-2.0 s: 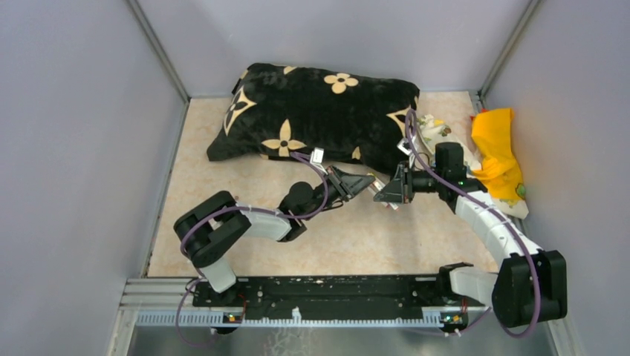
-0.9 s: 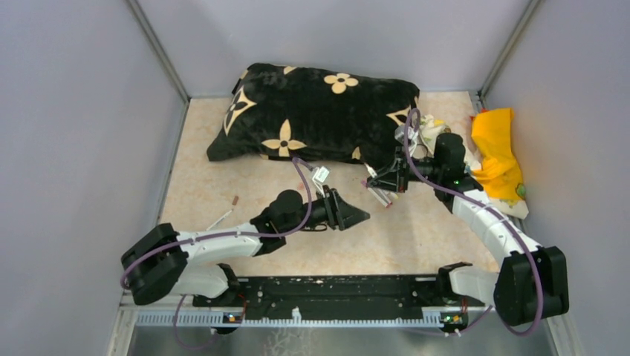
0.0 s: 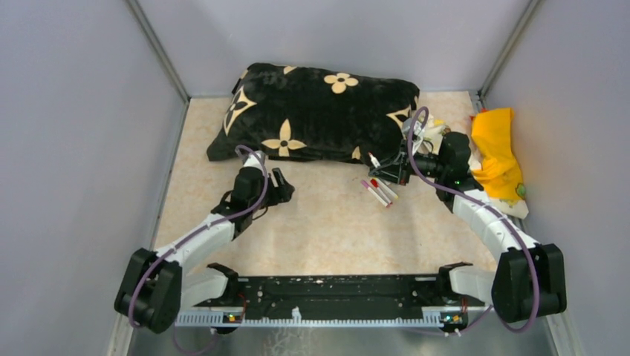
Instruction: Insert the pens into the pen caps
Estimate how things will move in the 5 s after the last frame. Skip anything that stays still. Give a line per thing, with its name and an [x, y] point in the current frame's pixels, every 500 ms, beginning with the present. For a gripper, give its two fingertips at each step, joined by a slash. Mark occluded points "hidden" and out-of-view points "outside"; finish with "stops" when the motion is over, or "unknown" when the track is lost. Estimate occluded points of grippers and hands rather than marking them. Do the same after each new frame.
white pen with orange tip: [378, 166] [378, 166] [378, 166] [378, 166] [378, 166] [378, 167] [376, 172] [372, 183] [370, 187] stops
robot's left gripper: [275, 190]/[293, 188] [256, 192]/[270, 187] [260, 192]/[267, 189] [265, 193]/[267, 193] [302, 206]/[305, 206] [306, 210]/[317, 211] [317, 194]/[333, 203] [347, 172]/[355, 188] [361, 177]/[365, 187] [370, 178]/[371, 180] [371, 180]/[372, 182]
robot's right gripper: [369, 171]/[370, 170] [369, 171]/[369, 170] [369, 171]/[369, 170] [369, 170]/[369, 169] [369, 170]/[369, 169] [369, 171]/[369, 170] [368, 177]/[368, 175] [361, 190]/[360, 189] [360, 193]/[359, 192] stops

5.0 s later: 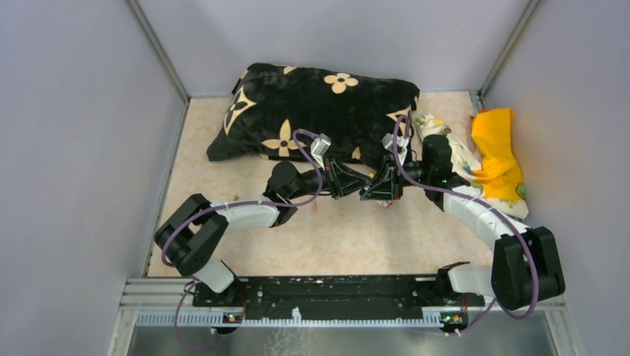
robot's left gripper: [371, 180]/[372, 182] [372, 179]/[373, 181] [369, 175]/[369, 177] [366, 171]/[366, 173] [338, 169]/[349, 187] [308, 193]/[325, 197] [308, 198]/[320, 199] [310, 204]/[319, 206] stops

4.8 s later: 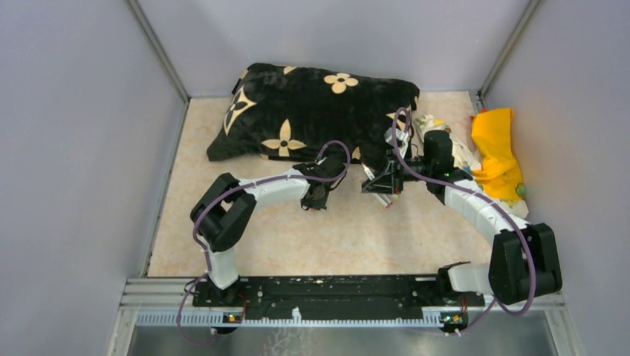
white pen with orange tip: [372, 177] [372, 174] [364, 183] [356, 183] [355, 180] [354, 178] [354, 177] [355, 177] [357, 180] [358, 182] [360, 185]
salmon pen cap: hidden hidden [325, 156] [331, 149] [339, 155] [344, 158] [346, 159] [348, 160] [350, 163] [350, 168] [350, 172]
robot's left gripper: [314, 207]/[314, 207] [322, 188]/[322, 188] [327, 158]/[327, 158] [334, 150]/[334, 150] [344, 158]/[344, 158] [344, 158]/[344, 158] [346, 159]/[346, 159] [349, 161]/[349, 161] [350, 164]/[353, 164] [343, 176]/[354, 179] [328, 170]/[345, 187]
robot's right gripper: [362, 188]/[362, 187] [362, 185]/[362, 184] [353, 193]/[353, 192] [346, 193]/[346, 192] [345, 189]/[346, 188] [345, 189]/[345, 188] [345, 189]/[345, 188] [344, 188]/[344, 188] [346, 189]/[346, 188] [346, 187]/[346, 186] [349, 198]/[349, 197]

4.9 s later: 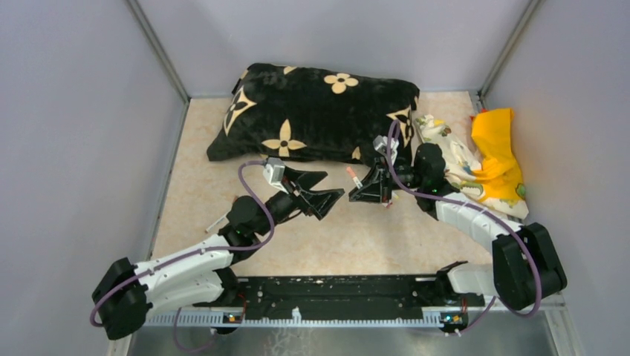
white pen with orange tip: [359, 185] [361, 190] [361, 190] [362, 189] [367, 189] [369, 188] [371, 190] [372, 188] [372, 184] [372, 175] [369, 175]
salmon pen cap: [350, 172] hidden hidden hidden hidden hidden hidden hidden [364, 169] [365, 161] [362, 163]
robot's left gripper: [326, 172]/[343, 189] [342, 164]/[356, 175] [352, 166]/[359, 172] [358, 172]/[359, 173] [365, 174]/[366, 176] [365, 172]/[367, 173] [371, 176]/[372, 177] [373, 172]/[375, 173] [377, 174]/[379, 175] [361, 177]/[372, 185] [319, 191]/[339, 200]
robot's right gripper: [349, 196]/[349, 195] [350, 200]/[350, 199] [350, 200]/[350, 199] [350, 200]/[350, 199] [356, 200]/[356, 199] [358, 197]/[358, 196] [361, 201]/[360, 200] [362, 197]/[362, 196] [363, 201]/[362, 200] [360, 184]/[360, 183] [362, 184]/[363, 183]

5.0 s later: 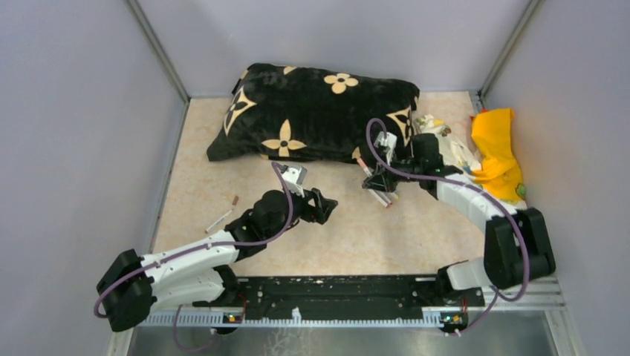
white pen with orange tip: [369, 175] [364, 193] [366, 197] stops
salmon pen cap: [361, 163] [352, 183] [353, 188] stops
white pen: [219, 221] [219, 221] hidden hidden [219, 221] hidden [219, 221] [228, 217] [258, 206] [293, 202] [327, 193]
robot's left gripper: [315, 192]/[336, 201] [289, 198]/[312, 202] [265, 191]/[288, 190] [235, 181]/[253, 174] [226, 182]/[245, 189] [222, 202]/[236, 211] [224, 212]/[229, 214] [235, 212]/[235, 212] [270, 188]/[270, 188] [296, 192]/[296, 192] [332, 181]/[332, 181]
robot's right gripper: [363, 184]/[363, 183] [363, 202]/[364, 200] [364, 199]/[369, 193] [357, 193]/[361, 185] [355, 192]/[359, 183] [354, 192]/[358, 183] [355, 192]/[358, 183] [355, 191]/[358, 182] [355, 193]/[358, 183] [351, 201]/[353, 192] [352, 200]/[354, 186]

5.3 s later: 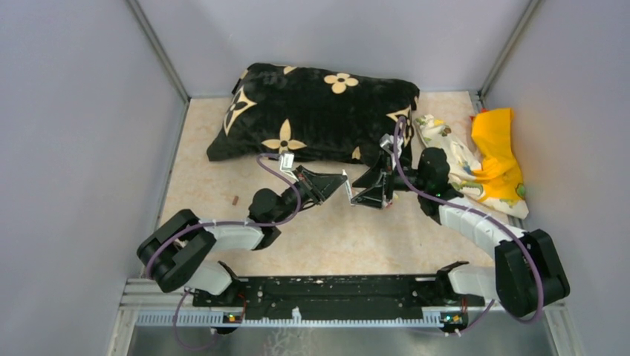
white pen: [348, 188] [356, 188] [362, 189] [364, 191] [365, 192] [366, 195] [366, 198] [366, 197] [365, 195] [366, 193] [366, 190]
robot's left gripper: [346, 176]/[346, 176] [356, 175]/[356, 175] [357, 177]/[357, 177] [357, 177]/[359, 178] [349, 169]/[358, 187] [355, 173]/[365, 186] [364, 180]/[367, 184] [367, 182]/[367, 182] [361, 178]/[361, 178] [359, 171]/[359, 171] [358, 172]/[358, 172]
robot's right gripper: [351, 198]/[352, 185] [347, 193]/[347, 189] [346, 194]/[347, 191] [347, 193]/[347, 193] [352, 199]/[352, 198] [354, 204]/[353, 203] [354, 205]/[353, 204] [354, 205]/[353, 203] [353, 204]/[351, 196] stops

